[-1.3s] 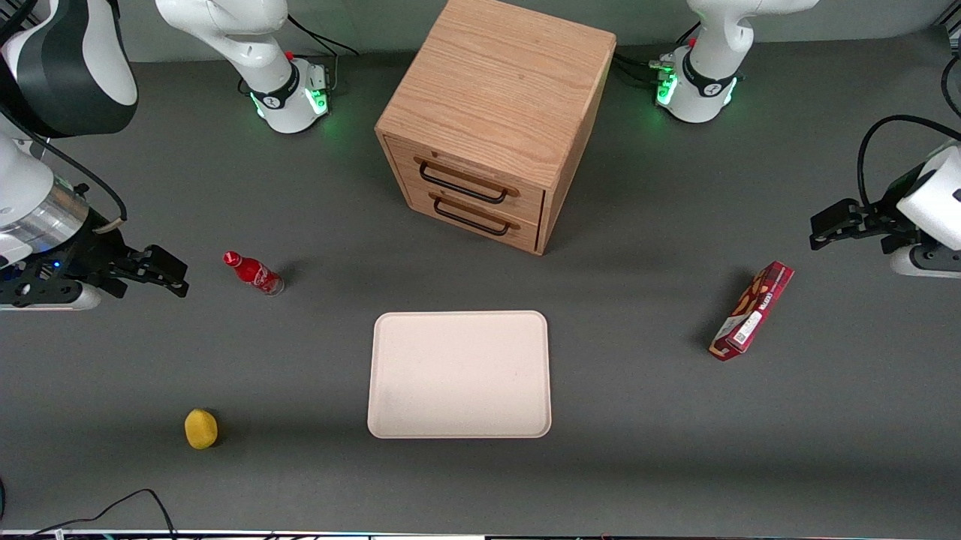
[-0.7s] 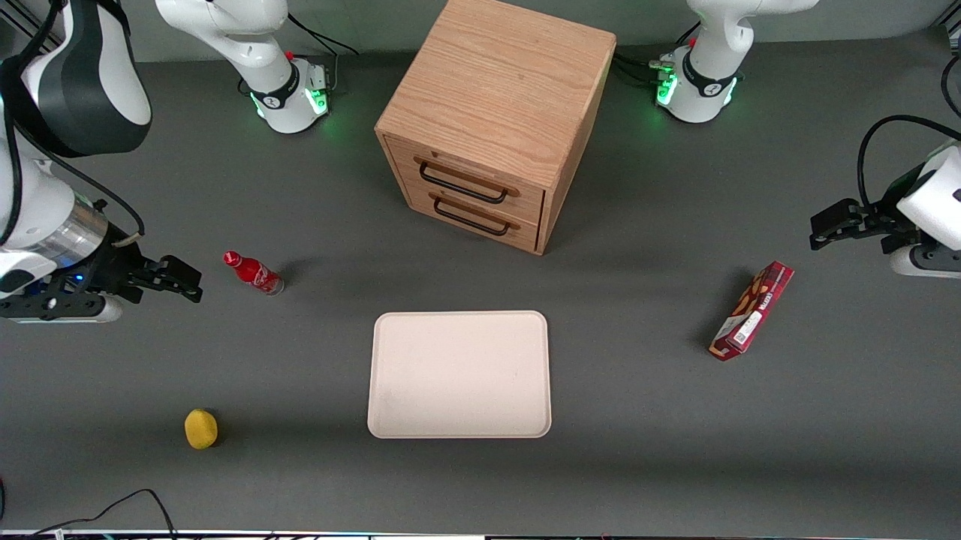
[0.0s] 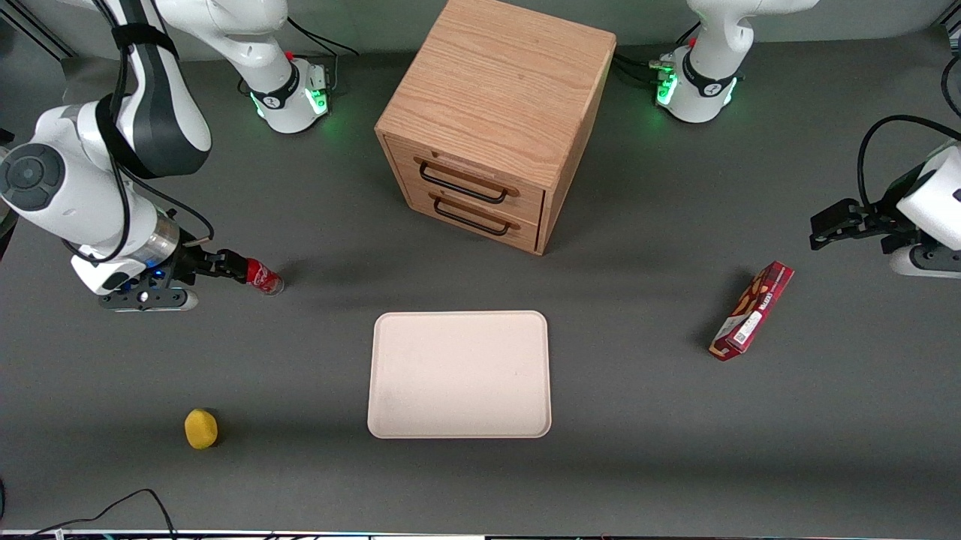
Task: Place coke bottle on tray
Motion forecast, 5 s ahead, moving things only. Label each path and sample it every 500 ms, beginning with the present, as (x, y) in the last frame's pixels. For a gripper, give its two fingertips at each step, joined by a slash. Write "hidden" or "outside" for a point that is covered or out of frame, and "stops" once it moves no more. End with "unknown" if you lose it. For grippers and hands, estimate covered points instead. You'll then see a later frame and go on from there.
red coke bottle: (255, 273) (255, 273) (255, 273) (255, 273) (255, 273) (256, 274) (268, 282) (300, 307) (361, 356) (385, 379) (387, 387)
gripper: (196, 281)/(244, 279) (201, 272)/(245, 271) (205, 266)/(244, 265) (220, 269)/(249, 267) (226, 266)/(249, 265) (233, 265)/(248, 264) (236, 268)/(251, 267) (266, 309)/(282, 309) (345, 359)/(361, 359) (354, 380)/(370, 380) (366, 385)/(382, 385)

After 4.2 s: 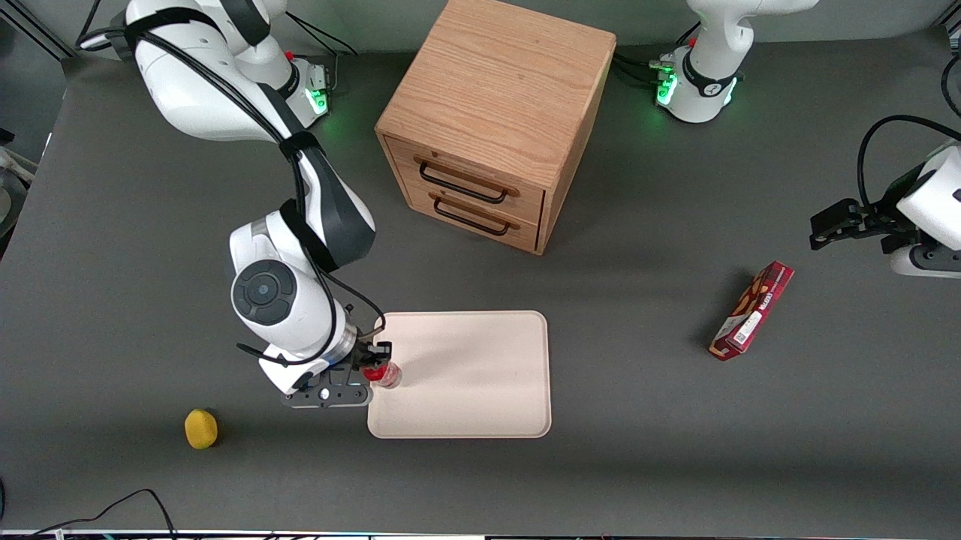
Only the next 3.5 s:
gripper: (359, 365)/(375, 365) (358, 383)/(374, 383) (368, 387)/(383, 387) (346, 389)/(390, 389) (240, 362)/(292, 366) (152, 305)/(204, 309) (126, 281)/(175, 283) (120, 277)/(170, 279)

